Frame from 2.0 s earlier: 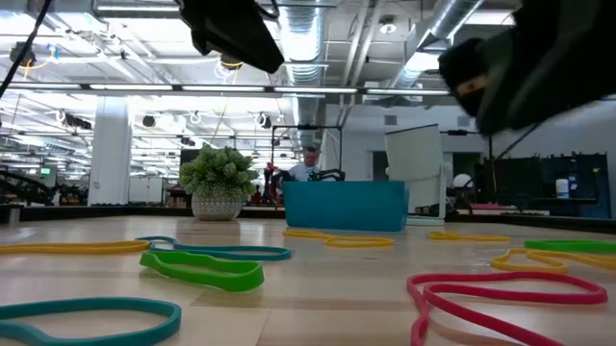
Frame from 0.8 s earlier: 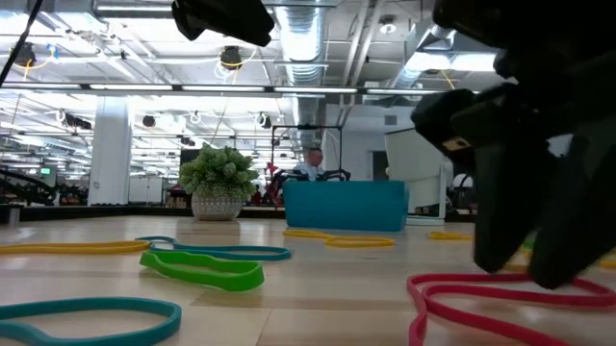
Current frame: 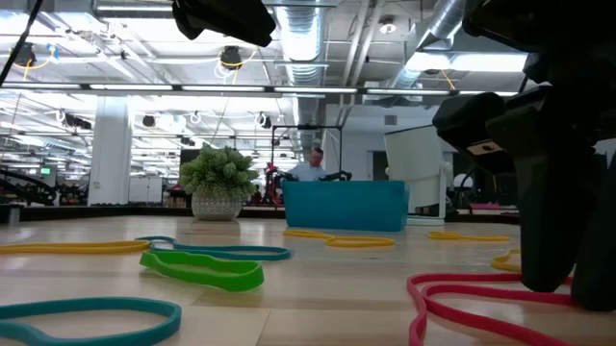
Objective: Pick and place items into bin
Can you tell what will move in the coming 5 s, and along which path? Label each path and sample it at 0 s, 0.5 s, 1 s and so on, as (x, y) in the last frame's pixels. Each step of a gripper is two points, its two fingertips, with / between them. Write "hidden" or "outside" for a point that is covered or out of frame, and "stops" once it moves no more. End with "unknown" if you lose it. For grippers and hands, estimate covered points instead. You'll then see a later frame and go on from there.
red rubber band: (506, 311) (486, 252) (402, 96) (373, 140) hidden hidden hidden hidden hidden hidden hidden
robot's left gripper: (269, 42)/(272, 32) (271, 40)/(275, 32) (269, 32)/(277, 29) (265, 28)/(274, 26) (265, 29)/(273, 27) (264, 29)/(273, 27) (243, 41)/(251, 40) (200, 56)/(206, 53) (159, 57)/(151, 55) (91, 46)/(78, 31) (86, 199)/(75, 192)
robot's right gripper: (583, 338)/(545, 322) (500, 113)/(500, 113) (395, 18)/(395, 18) (355, 112)/(355, 112) (361, 189)/(361, 189) (355, 174)/(353, 169) (370, 54)/(370, 55) (489, 30)/(480, 39) (514, 87)/(506, 96) (522, 53)/(510, 67) (505, 69)/(494, 82)

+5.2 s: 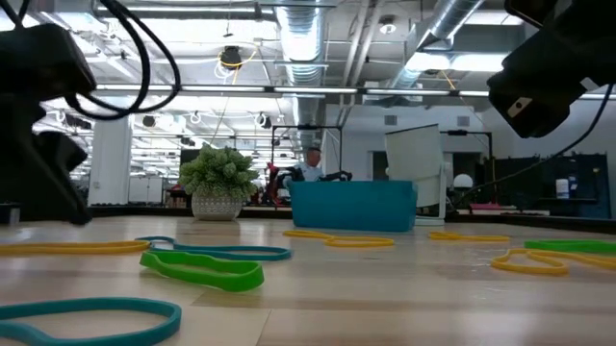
yellow rubber band: (69, 247) (164, 216) (265, 183) (333, 154) (339, 145) (352, 156) hidden hidden hidden hidden hidden
robot's left gripper: (83, 222)/(69, 219) (89, 265)/(84, 268) (195, 158)/(195, 158) (338, 98)/(338, 98) (370, 86)/(370, 86) (377, 139)/(377, 139) (382, 136)/(388, 134) (379, 54)/(385, 47) (301, 77)/(305, 75) (259, 46)/(262, 44) (220, 107)/(224, 107)
robot's right gripper: (505, 73)/(494, 87) (504, 71)/(493, 85) (503, 69)/(492, 82) (473, 76)/(466, 87) (475, 159)/(471, 167) (474, 174)/(470, 181) (471, 171)/(467, 178) (502, 144)/(495, 152) (479, 194)/(480, 197) (437, 230)/(440, 229) (445, 238)/(450, 235)

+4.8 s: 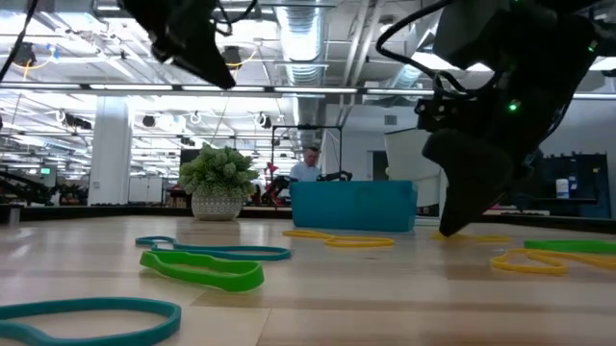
yellow rubber band: (470, 236) (471, 235) (476, 237) (477, 237) (477, 232) (463, 221) (380, 122) (375, 169) hidden hidden hidden
robot's left gripper: (230, 89)/(234, 89) (219, 102)/(222, 101) (222, 96)/(226, 94) (226, 93)/(230, 90) (226, 93)/(230, 90) (226, 93)/(230, 90) (226, 93)/(230, 90) (226, 93)/(230, 90) (225, 94)/(229, 91) (203, 94)/(206, 90) (185, 70)/(188, 61)
robot's right gripper: (446, 231)/(450, 229) (445, 239)/(446, 238) (423, 157)/(423, 157) (470, 211)/(471, 209) (461, 244)/(464, 239) (430, 205)/(431, 205) (377, 88)/(377, 88) (375, 141)/(377, 141) (369, 157)/(374, 156) outside/(443, 7) outside

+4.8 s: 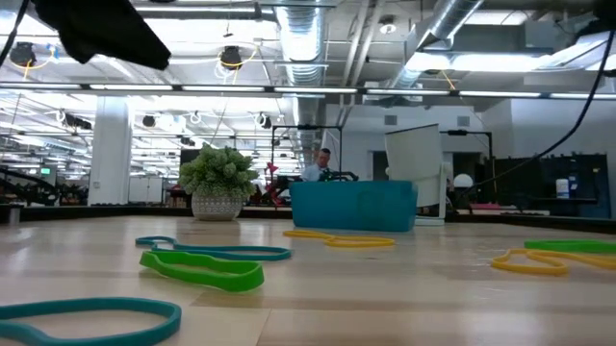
yellow rubber band: (556, 261) (556, 261) (556, 261) (538, 244) (487, 214) (427, 159) (392, 132) (396, 167) (399, 188) stops
robot's left gripper: (170, 66)/(172, 60) (233, 107)/(239, 100) (237, 137)/(241, 131) (236, 138)/(240, 133) (236, 137)/(240, 133) (236, 137)/(240, 133) (236, 137)/(240, 133) (234, 139)/(238, 135) (233, 140)/(237, 137) (233, 140)/(237, 137) (228, 144)/(231, 141)
robot's right gripper: outside/(603, 8) (609, 193)/(593, 195) (527, 223)/(522, 223) (525, 259)/(522, 256) (475, 205)/(475, 205) (411, 102)/(411, 102) (386, 87)/(386, 87) (379, 141)/(379, 141) (382, 174)/(385, 171) (413, 168)/(416, 165) (474, 184)/(475, 184)

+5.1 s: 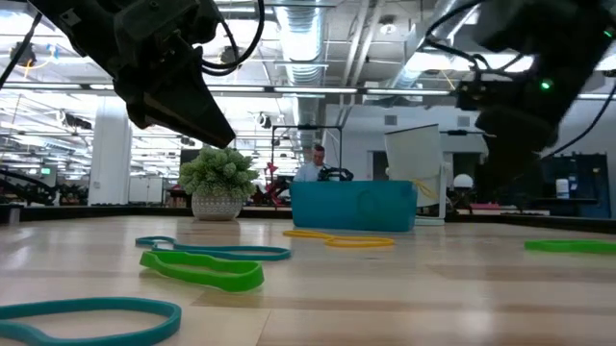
yellow rubber band: (339, 238) (339, 238) (339, 238) (339, 238) (339, 238) (339, 238) (339, 238) (339, 238) (361, 203) (410, 129) (397, 145)
robot's left gripper: (227, 144)/(230, 140) (232, 138)/(236, 134) (231, 139)/(235, 135) (232, 138)/(235, 135) (277, 118)/(281, 111) (372, 214)/(380, 212) (362, 234)/(371, 235) (350, 260)/(360, 263) (371, 243)/(371, 243) (403, 72)/(403, 72) (361, 120)/(361, 120)
robot's right gripper: (483, 193)/(483, 193) (453, 211)/(453, 211) (418, 192)/(418, 192) (384, 118)/(384, 118) (445, 28)/(445, 28) (513, 64)/(513, 64) (506, 84)/(506, 84) (498, 86)/(498, 86) (498, 87)/(498, 87) (507, 97)/(507, 97) (516, 156)/(516, 156)

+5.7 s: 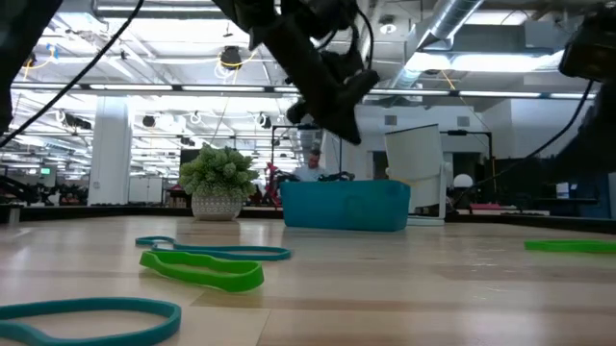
teal rubber band: (77, 322) (77, 322) (77, 322) (77, 322) (77, 322) (77, 322) (77, 321) (159, 130) (313, 94) (337, 152) (337, 166)
robot's left gripper: (358, 142)/(358, 142) (381, 150)/(381, 150) (380, 130)/(388, 122) outside (138, 71)/(133, 58) outside outside (189, 62)/(189, 62) (328, 75)/(328, 75) (338, 135)/(338, 135) (340, 159)/(340, 159)
robot's right gripper: (545, 176)/(545, 176) (554, 208)/(554, 208) (576, 190)/(576, 190) (600, 171)/(600, 171) (593, 144)/(593, 144) (554, 144)/(554, 144) (520, 148)/(520, 148) stops

